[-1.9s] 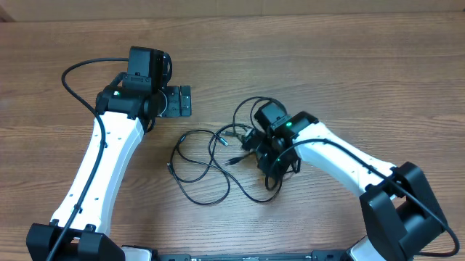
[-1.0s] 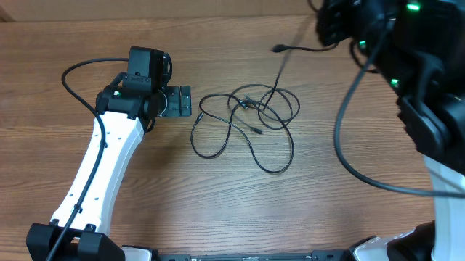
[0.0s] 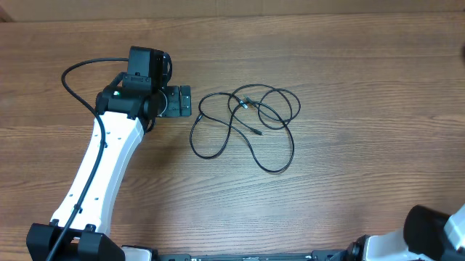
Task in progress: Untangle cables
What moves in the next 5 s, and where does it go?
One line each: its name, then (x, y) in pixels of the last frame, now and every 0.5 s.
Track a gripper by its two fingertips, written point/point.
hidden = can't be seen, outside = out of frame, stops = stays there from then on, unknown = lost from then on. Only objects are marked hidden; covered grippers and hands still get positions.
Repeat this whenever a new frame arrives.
long black cable with silver plugs: (240, 130) (240, 130) (240, 130) (240, 130) (240, 130) (240, 130) (240, 130) (240, 130) (239, 130) (239, 128) (251, 107)
robot's right gripper: outside outside outside outside outside (378, 82)/(405, 105) (299, 107)/(330, 109) (287, 140)/(318, 145) (270, 150)/(296, 153) (287, 153)/(287, 153) (298, 84)/(298, 84)

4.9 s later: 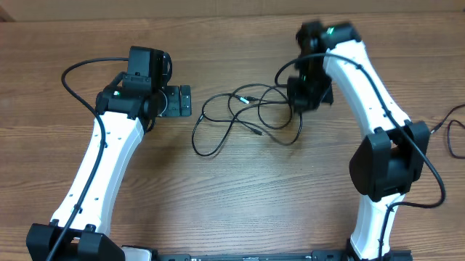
long black cable with silver plugs: (243, 122) (271, 67) (283, 27) (291, 19) (358, 29) (412, 53) (428, 57) (444, 60) (454, 66) (456, 64) (448, 73)
short thin black cable: (265, 108) (275, 99) (283, 92) (286, 89) (297, 89) (314, 93) stops
robot's right gripper: (297, 110)/(297, 110) (304, 3)/(304, 3) outside outside outside outside outside outside outside outside outside

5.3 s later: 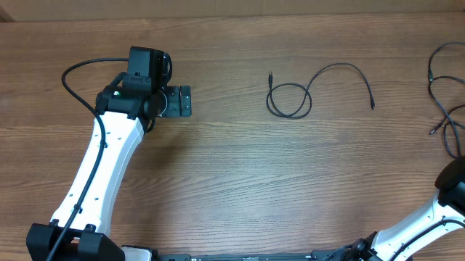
robot's right gripper: outside (461, 31)/outside (382, 33)/(402, 59) (332, 56)/(362, 75) (303, 83)/(332, 101) (292, 99)/(317, 118) (290, 98)/(314, 118) (289, 101)/(309, 118) (289, 96)/(303, 109) (296, 102)/(301, 106) (304, 109)/(304, 109)

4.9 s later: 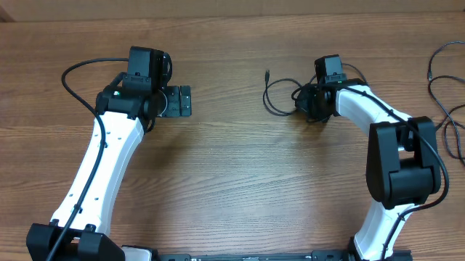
short thin black cable: (312, 91) (313, 92) (328, 73) (335, 55) (328, 65) (325, 72) (325, 72) (326, 72) (346, 68) (390, 67) (408, 74)
robot's right gripper: (303, 108)/(305, 109) (305, 109)/(305, 109) (327, 40)/(327, 40) outside outside (320, 49)/(354, 43) (281, 80)/(304, 64) (282, 83)/(295, 74) (322, 69)/(326, 67) (412, 89)/(413, 89) (428, 79)/(439, 85)

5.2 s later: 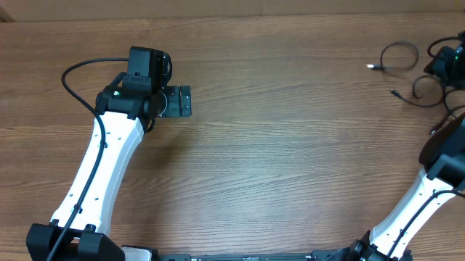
robot's left gripper: (147, 100)/(185, 100) (147, 100)/(185, 100) (147, 100)/(185, 100) (147, 100)/(185, 100) (147, 100)/(185, 100) (147, 100)/(185, 100) (147, 100)/(185, 100) (144, 93)/(183, 92) (140, 107)/(179, 107) (120, 105)/(163, 105) (90, 111)/(136, 107)
robot's right gripper: (430, 66)/(445, 74) (430, 25)/outside (378, 45)/(417, 57) (344, 47)/(379, 59) (318, 46)/(352, 53) stops

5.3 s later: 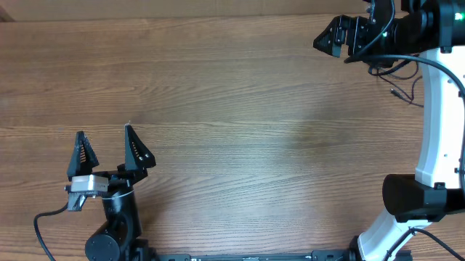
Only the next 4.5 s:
robot's left gripper: (83, 130)/(128, 125) (90, 142)/(131, 133) (110, 157)/(147, 148) (120, 154)/(159, 152) stops
robot's right gripper: (317, 45)/(351, 52) (317, 45)/(351, 52) (317, 45)/(351, 52) (317, 45)/(351, 52) (317, 45)/(351, 52) (317, 45)/(351, 52) (314, 42)/(348, 49) (296, 89)/(324, 93) (304, 101)/(336, 95) (319, 122)/(357, 105)

